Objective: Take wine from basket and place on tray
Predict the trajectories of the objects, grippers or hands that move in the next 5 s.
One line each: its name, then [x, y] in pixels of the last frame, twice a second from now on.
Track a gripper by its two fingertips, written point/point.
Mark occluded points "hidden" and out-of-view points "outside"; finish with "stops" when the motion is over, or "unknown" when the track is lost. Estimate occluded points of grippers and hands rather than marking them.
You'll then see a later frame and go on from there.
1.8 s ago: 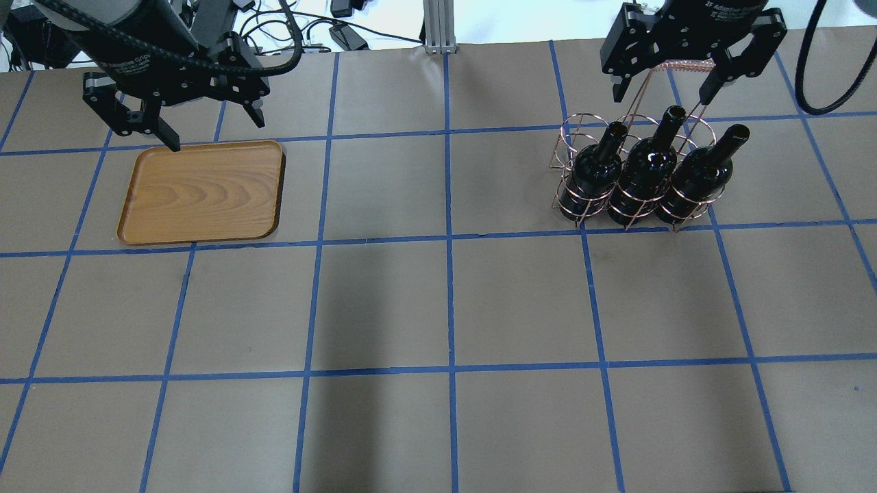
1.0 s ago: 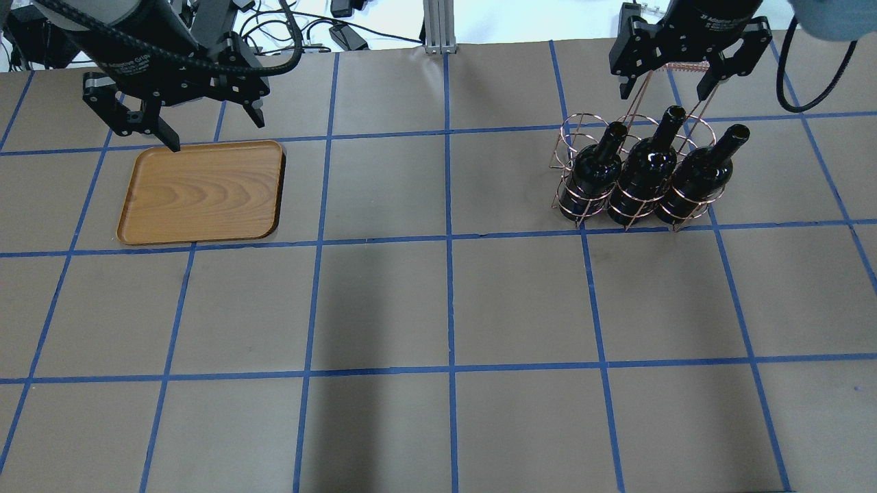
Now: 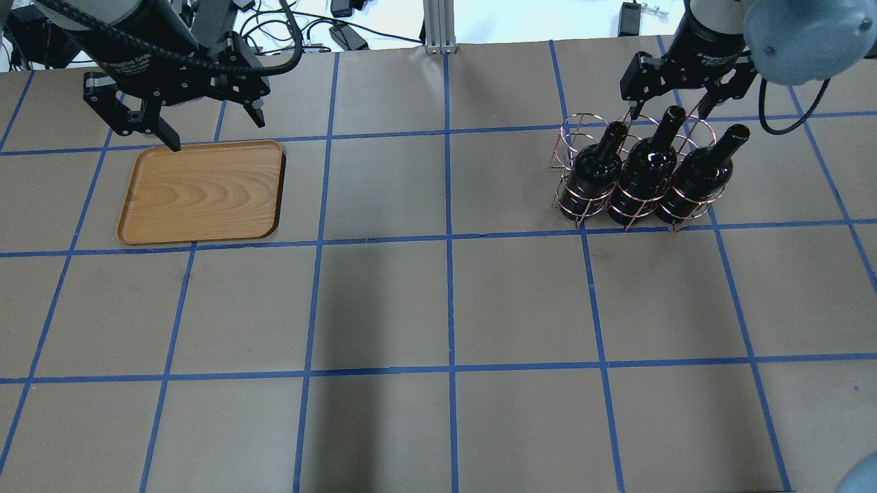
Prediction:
dark wine bottle: [645, 173] [645, 173] [645, 173] [645, 173] [645, 173] [650, 167] [658, 156] [646, 155] [571, 185] [497, 215] [445, 238]
robot's right gripper: [637, 113]/[701, 113] [635, 120]/[696, 117] [644, 122]/[703, 119] [645, 133]/[693, 131] [653, 129]/[684, 128] [656, 129]/[677, 128] [663, 120]/[685, 119] [694, 98]/[720, 97] [705, 118]/[736, 117] [539, 170]/[568, 173] [413, 207]/[436, 211]

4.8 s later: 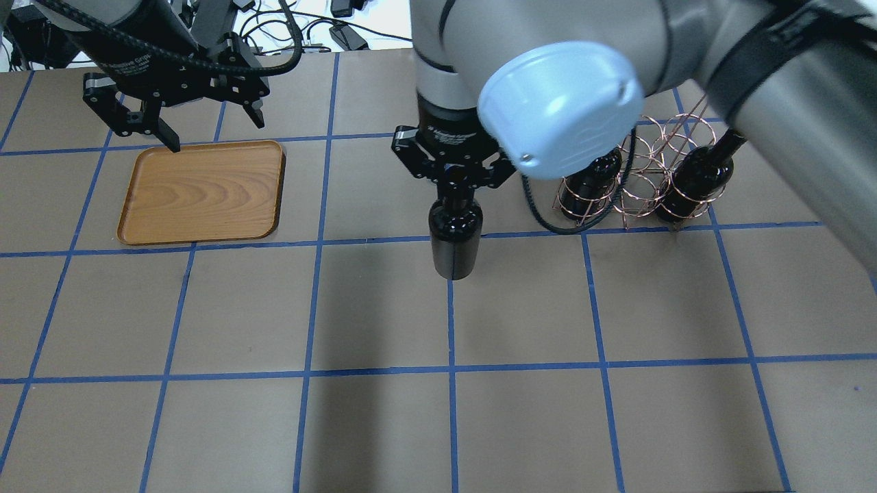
dark wine bottle: [455, 231] [433, 247] [411, 263] stops
robot's left gripper: [181, 145]/[257, 122] [180, 145]/[257, 122] [180, 145]/[257, 122] [180, 145]/[257, 122] [181, 145]/[258, 122] [181, 145]/[258, 122] [184, 146]/[260, 123] [249, 143]/[318, 120] [359, 194]/[425, 180] [378, 241]/[442, 234] [384, 237]/[439, 231]
robot's right gripper: [446, 193]/[471, 197] [398, 222]/[420, 226] [395, 231]/[417, 235] [390, 223]/[429, 228] [463, 146]/[533, 146] [568, 106]/[644, 96] [580, 121]/[656, 108] stops

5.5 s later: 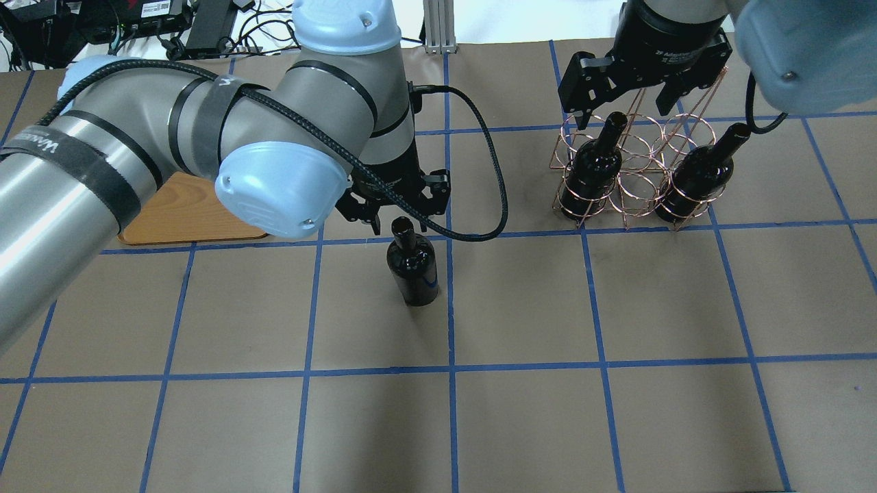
dark wine bottle: [412, 264] [412, 264] [410, 263] [393, 248] [320, 194] [213, 169] [166, 151] [169, 155] [172, 158] stops
robot's left gripper: [380, 229]/[423, 226] [379, 229]/[417, 226] [389, 231]/[411, 228] [379, 217]/[401, 215] [288, 153]/[309, 151] [144, 125]/[165, 125] [106, 105]/[126, 104] [110, 104]/[129, 104] [107, 114]/[147, 114] [80, 102]/[141, 101] [107, 80]/[179, 74]

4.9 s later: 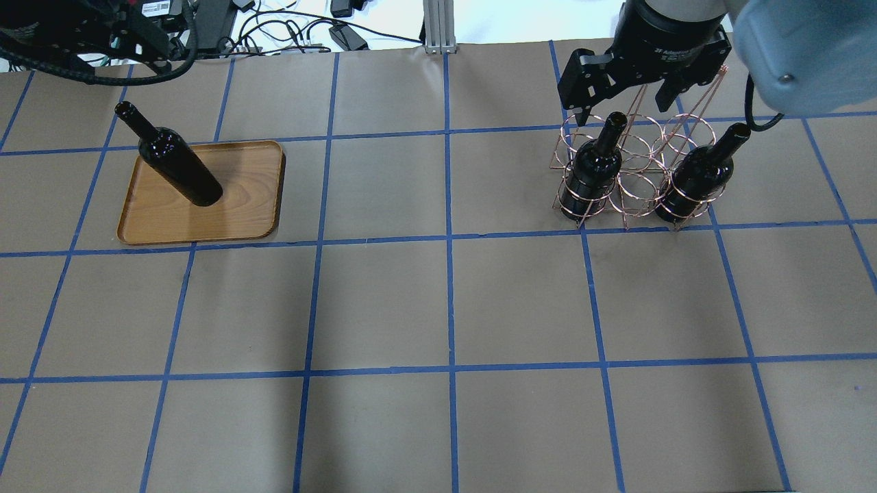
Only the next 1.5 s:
robot's left gripper: [93, 78]/[164, 73] [144, 126]/[221, 117] [145, 140]/[223, 131] [146, 143]/[224, 134]

